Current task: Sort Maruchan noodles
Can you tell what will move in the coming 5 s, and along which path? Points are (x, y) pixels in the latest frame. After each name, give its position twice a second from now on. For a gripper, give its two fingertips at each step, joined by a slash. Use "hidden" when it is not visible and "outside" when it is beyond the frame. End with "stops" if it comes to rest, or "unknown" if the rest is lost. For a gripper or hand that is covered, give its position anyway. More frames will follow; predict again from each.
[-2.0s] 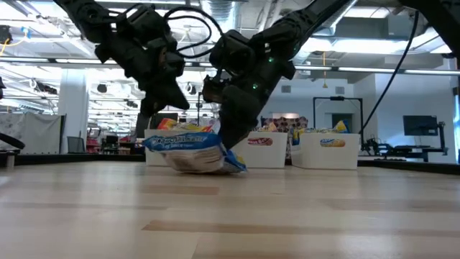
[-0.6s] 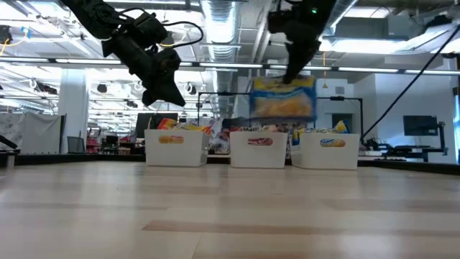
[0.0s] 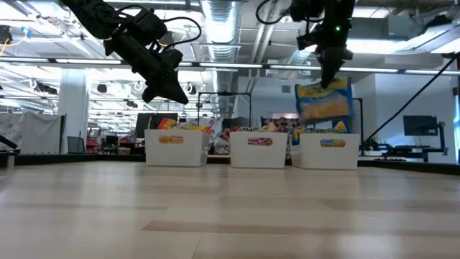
blue Maruchan ramen packet: (324, 101) (327, 115) (323, 119) (324, 121) (320, 120) (322, 122) (327, 122) (328, 128) (328, 136) stops
robot's left gripper: (187, 101)/(187, 101) (185, 103)/(185, 103) (185, 104)/(185, 104) (183, 105)/(183, 105) (183, 105)/(183, 105) (182, 106)/(182, 106) (181, 106)/(181, 106) (181, 106)/(181, 106) (181, 106)/(181, 106) (179, 108)/(179, 108) (177, 110)/(177, 110)
robot's right gripper: (323, 87)/(323, 87) (329, 100)/(329, 100) (324, 103)/(324, 103) (331, 111)/(331, 111) (319, 102)/(319, 102) (326, 109)/(325, 109) (337, 110)/(337, 110) (336, 116)/(336, 116) (334, 124)/(333, 124) (341, 126)/(336, 125) (346, 119)/(337, 118)

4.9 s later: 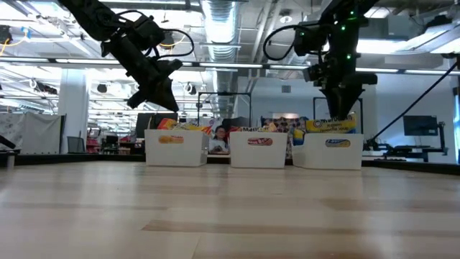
robot's left gripper: (177, 110)/(177, 110) (178, 109)/(180, 106) (174, 81)/(179, 75) (108, 68)/(113, 60) (80, 40)/(83, 28) (35, 21)/(23, 1) outside outside outside outside outside
robot's right gripper: (343, 120)/(335, 118) (355, 119)/(347, 116) (360, 105)/(355, 103) (369, 99)/(368, 100) (370, 93)/(373, 93) (373, 85)/(376, 87) (352, 74)/(356, 81) (350, 74)/(353, 81) stops

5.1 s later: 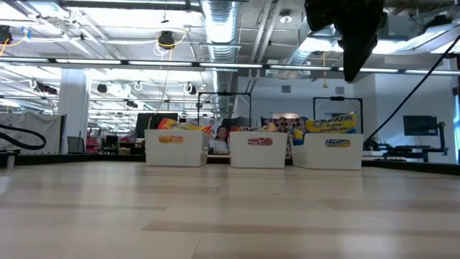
red Maruchan ramen packet: hidden hidden hidden hidden hidden (14, 158) (57, 157) (74, 148) (64, 141) (73, 142) (97, 140)
robot's left gripper: outside outside outside outside outside outside (21, 164)/(21, 164) (45, 130)/(45, 130) (44, 121)/(44, 121) (37, 127)/(37, 127) (71, 115)/(71, 115)
robot's right gripper: (350, 74)/(351, 81) (346, 75)/(348, 81) (342, 74)/(345, 81) (342, 74)/(345, 80) (337, 73)/(341, 80) (323, 70)/(328, 78) (309, 64)/(317, 74) (286, 53)/(295, 66) (249, 42)/(258, 56) (213, 59)/(217, 74) (180, 76)/(183, 91)

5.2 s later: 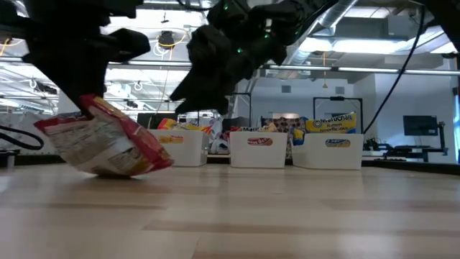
red Maruchan ramen packet: (106, 139) (129, 141) (138, 141) (153, 148) (172, 154) (195, 153) (180, 145) (165, 154) (162, 156) stops
robot's left gripper: (94, 114)/(94, 114) (125, 116)/(125, 116) (142, 110)/(142, 110) (151, 107)/(151, 107) (137, 82)/(137, 82) (121, 84)/(121, 84) (93, 77)/(93, 77) (79, 77)/(79, 77) (61, 70)/(61, 70) (105, 43)/(105, 43) (132, 6)/(132, 6)
robot's right gripper: (172, 94)/(177, 109) (161, 114)/(166, 132) (152, 115)/(158, 128) (165, 132)/(166, 133) (201, 151)/(201, 151) (210, 138)/(210, 139) (173, 115)/(176, 119) (158, 91)/(177, 116) (174, 86)/(186, 112) (175, 48)/(172, 70) (186, 77)/(179, 89)

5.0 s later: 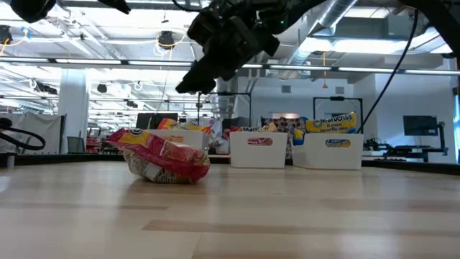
red Maruchan ramen packet: (162, 156) (163, 156) (163, 156) (163, 154) (156, 146) (175, 147) (201, 133) (217, 118) (229, 114) (241, 110) (241, 108)
robot's left gripper: (132, 6)/(132, 6) (130, 8)/(130, 8) (127, 12)/(127, 12) (125, 14)/(125, 14) (121, 19)/(121, 19) (120, 20)/(120, 20) (113, 28)/(113, 28) (109, 33)/(109, 33) (118, 37)/(118, 37) (120, 41)/(120, 41) (118, 43)/(118, 43)
robot's right gripper: (186, 77)/(179, 89) (173, 93)/(171, 107) (169, 132)/(171, 145) (180, 152)/(182, 162) (187, 169)/(188, 171) (200, 150)/(200, 151) (212, 101)/(212, 101) (228, 86)/(228, 86) (248, 80)/(248, 80) (243, 88)/(243, 88) (241, 84)/(241, 84)

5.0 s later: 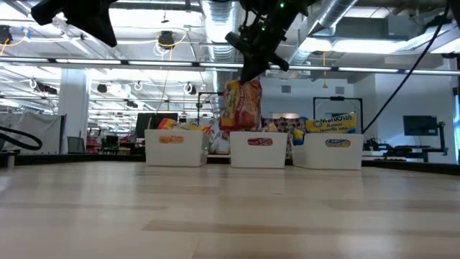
red Maruchan ramen packet: (241, 108) (238, 111) (237, 116) (236, 121) (241, 126) (248, 131) (253, 133) (256, 133) stops
robot's right gripper: (241, 84)/(241, 84) (242, 86)/(243, 86) (243, 87)/(243, 88) (245, 100)/(245, 100) (256, 114)/(257, 114) (265, 128)/(267, 128) (278, 135)/(280, 134) (275, 132)/(279, 132) (277, 122)/(286, 121) (278, 111)/(286, 111) (279, 124)/(287, 123)

